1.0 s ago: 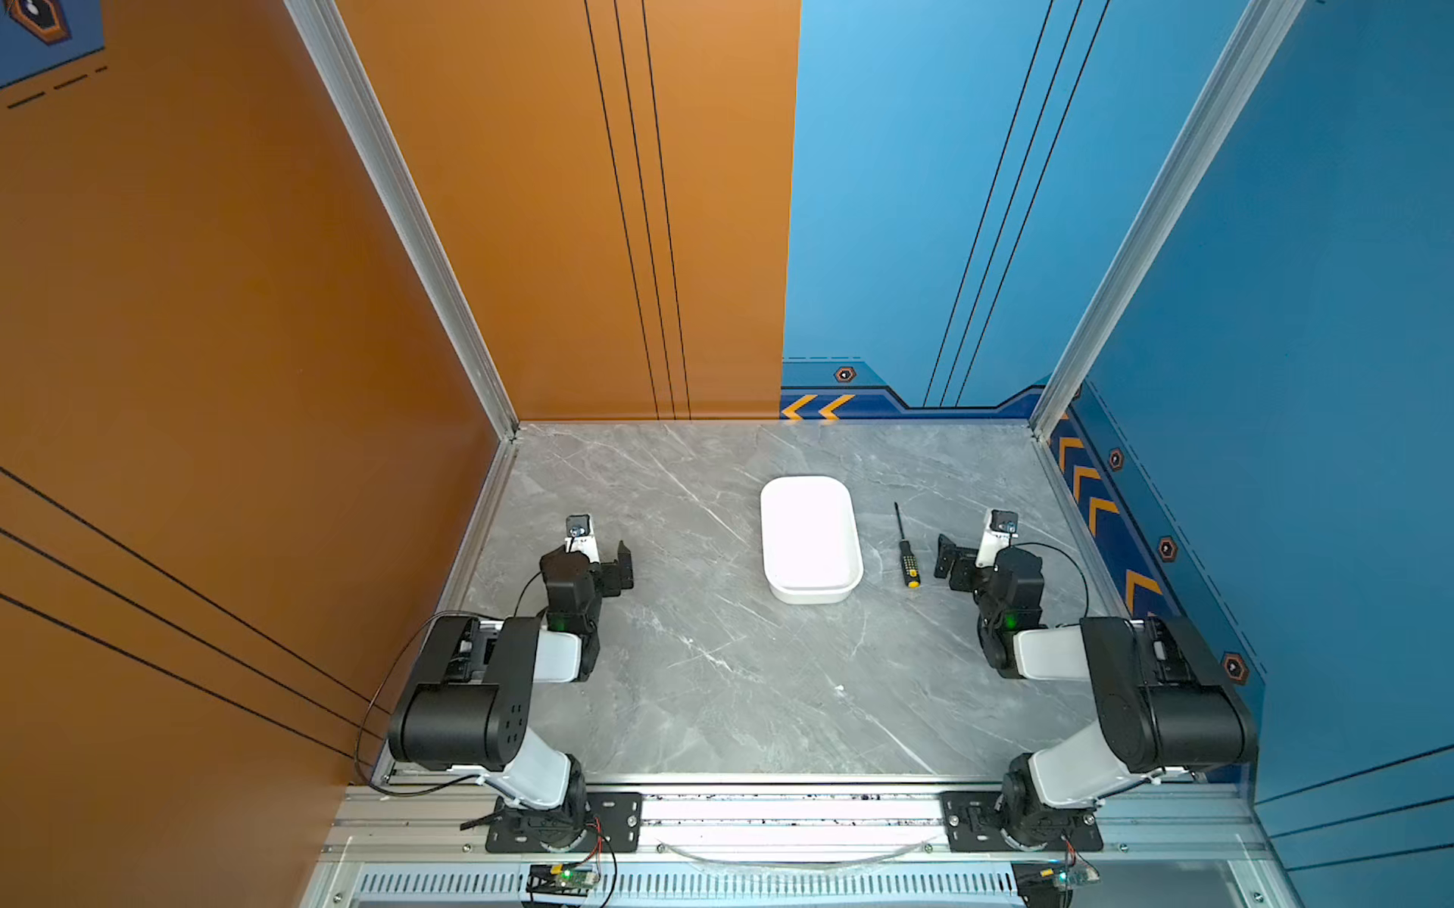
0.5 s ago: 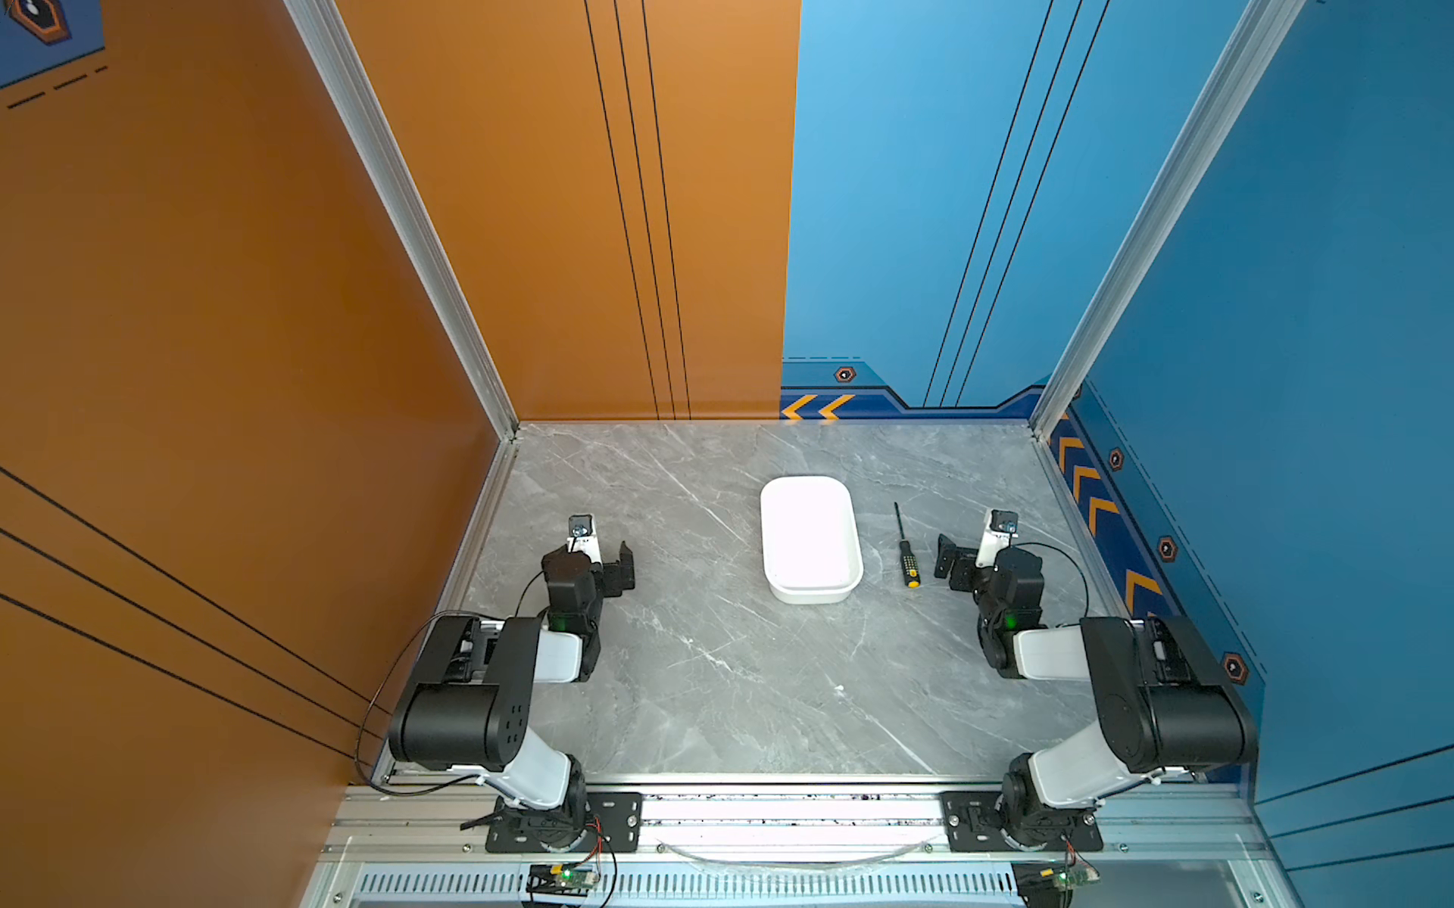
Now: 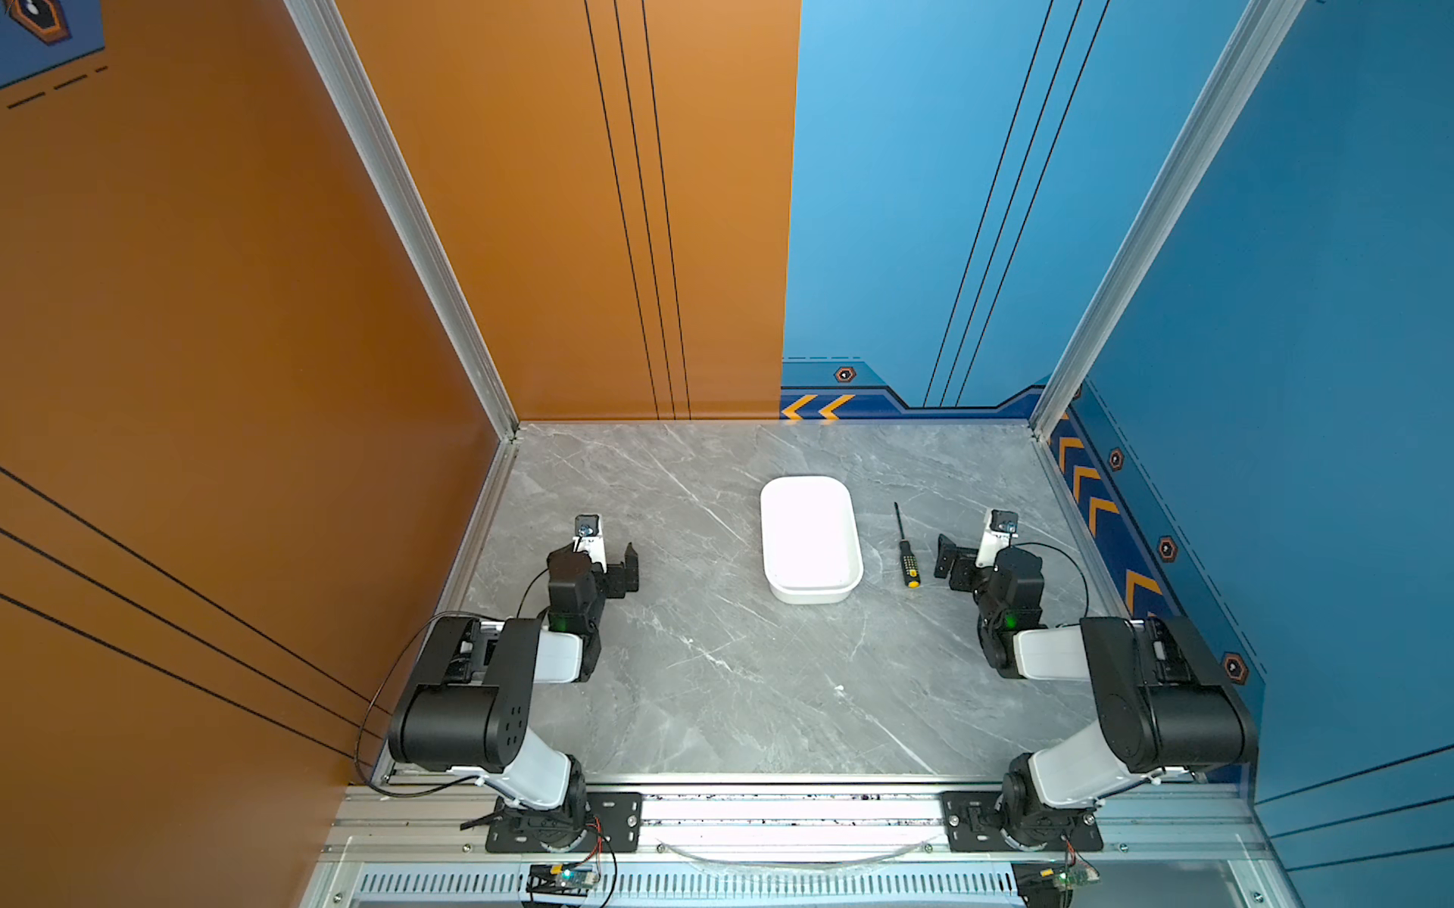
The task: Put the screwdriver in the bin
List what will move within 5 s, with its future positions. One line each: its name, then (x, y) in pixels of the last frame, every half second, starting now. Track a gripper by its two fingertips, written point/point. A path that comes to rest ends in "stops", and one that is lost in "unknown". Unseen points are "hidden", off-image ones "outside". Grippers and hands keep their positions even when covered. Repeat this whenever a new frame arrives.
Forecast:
black and yellow screwdriver: (906, 552) (906, 552) (906, 552) (906, 552) (906, 552) (904, 550) (904, 534) (845, 497) (811, 522) (809, 536) (809, 545)
left gripper: (632, 540)/(579, 543) (672, 508)/(627, 502) (733, 553)/(704, 535) (739, 568)/(714, 552) (741, 570)/(716, 554) stops
right gripper: (941, 533)/(988, 536) (936, 488)/(984, 488) (894, 558)/(912, 539) (882, 566)/(908, 555) (890, 570)/(916, 564) (900, 568)/(916, 566) (900, 555)/(916, 552) (838, 520)/(856, 518) (804, 547)/(822, 545) (802, 556)/(820, 554) (802, 565)/(820, 563)

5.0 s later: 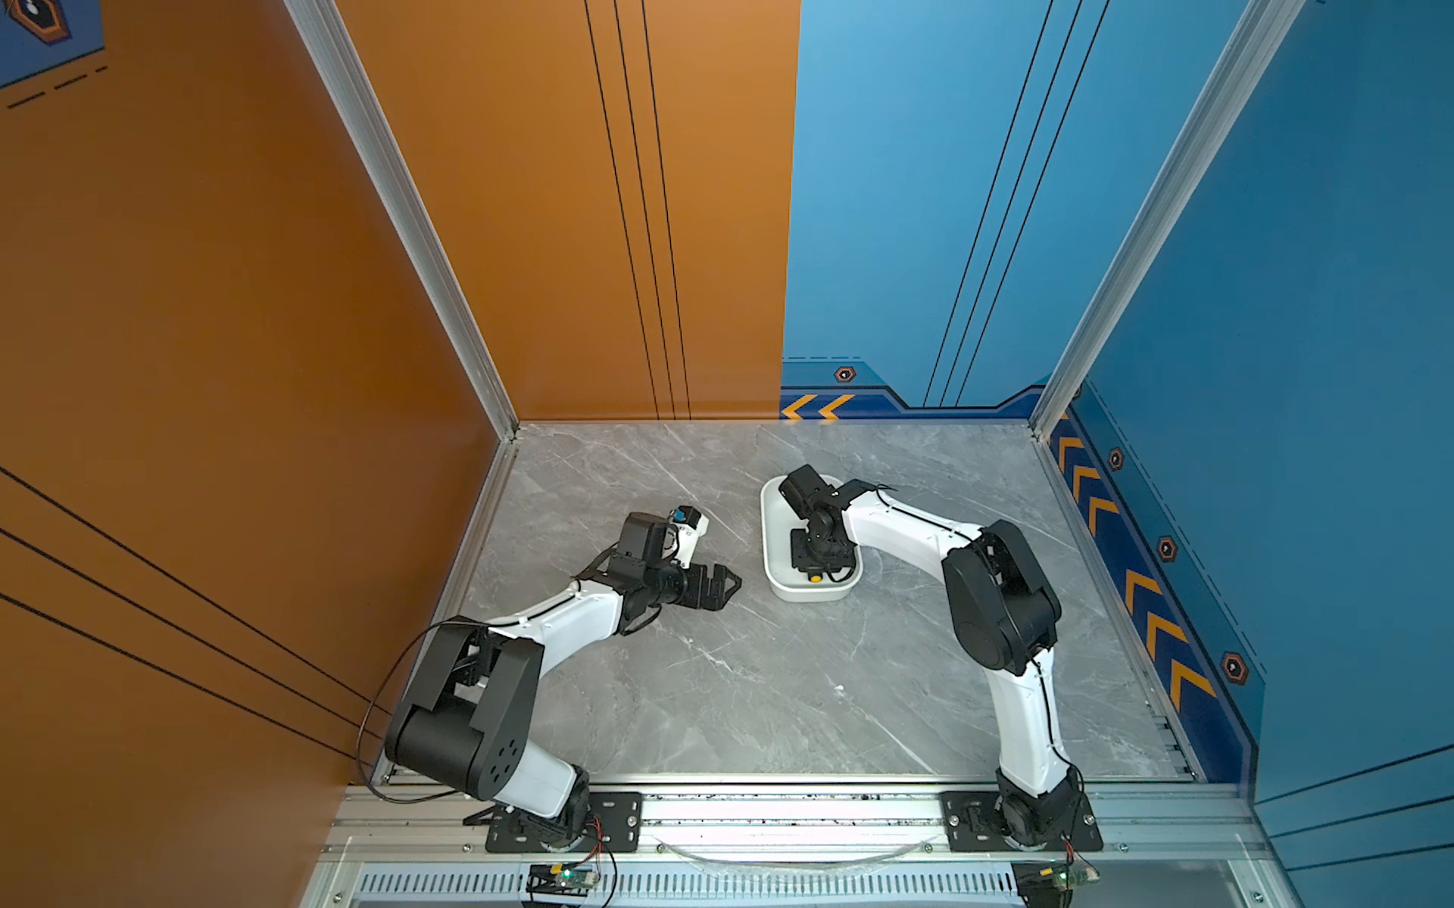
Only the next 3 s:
left gripper: (743, 581)/(722, 563) (743, 581)/(722, 565) (727, 563)/(697, 548) (682, 547)/(638, 540) (635, 560)/(584, 558) (625, 550)/(573, 553) (632, 538)/(582, 540)
right gripper: (802, 565)/(820, 563) (797, 565)/(825, 563) (826, 534)/(852, 526) (910, 513)/(952, 507) (938, 543)/(984, 544) stops

